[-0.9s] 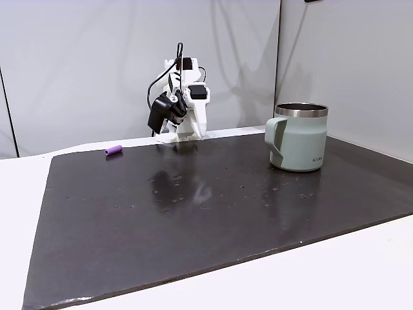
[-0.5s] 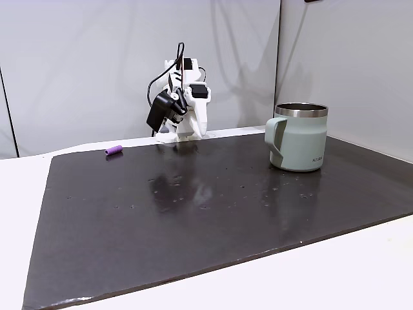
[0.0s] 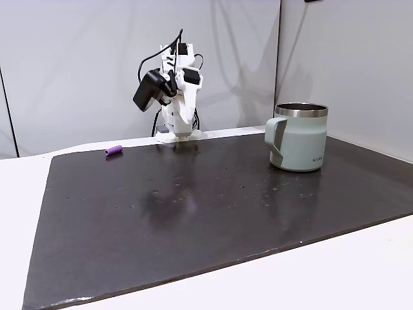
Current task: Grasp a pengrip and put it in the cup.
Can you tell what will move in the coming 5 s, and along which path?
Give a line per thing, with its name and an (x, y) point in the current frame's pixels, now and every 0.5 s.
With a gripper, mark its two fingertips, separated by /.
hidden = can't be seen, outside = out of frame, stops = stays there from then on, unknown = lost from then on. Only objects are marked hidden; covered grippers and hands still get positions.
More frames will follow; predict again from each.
purple pen grip: (114, 150) (114, 150) (114, 150) (114, 150) (114, 150) (114, 150) (114, 150) (113, 150) (110, 150) (110, 145) (115, 132)
white robot gripper: (186, 123)/(188, 123) (171, 107)/(174, 108) (154, 111)/(161, 113) (137, 116)/(148, 118) (122, 121)/(136, 123) (115, 128)/(131, 131) (110, 138)/(126, 141) (106, 145)/(121, 149) (106, 148)/(117, 152) (107, 144)/(115, 148) (114, 131)/(120, 134)

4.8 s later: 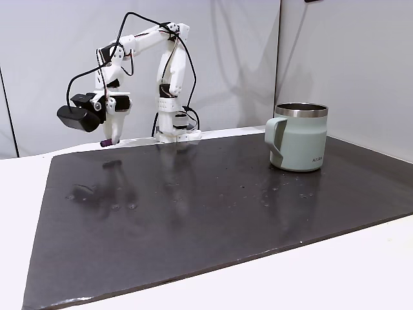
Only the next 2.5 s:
purple pen grip: (110, 142) (124, 117) (153, 92) (205, 74) (262, 77) (295, 87)
white robot gripper: (108, 141)/(115, 144) (123, 116)/(129, 119) (154, 90)/(158, 93) (206, 72)/(210, 74) (261, 75)/(269, 78) (292, 85)/(302, 88)

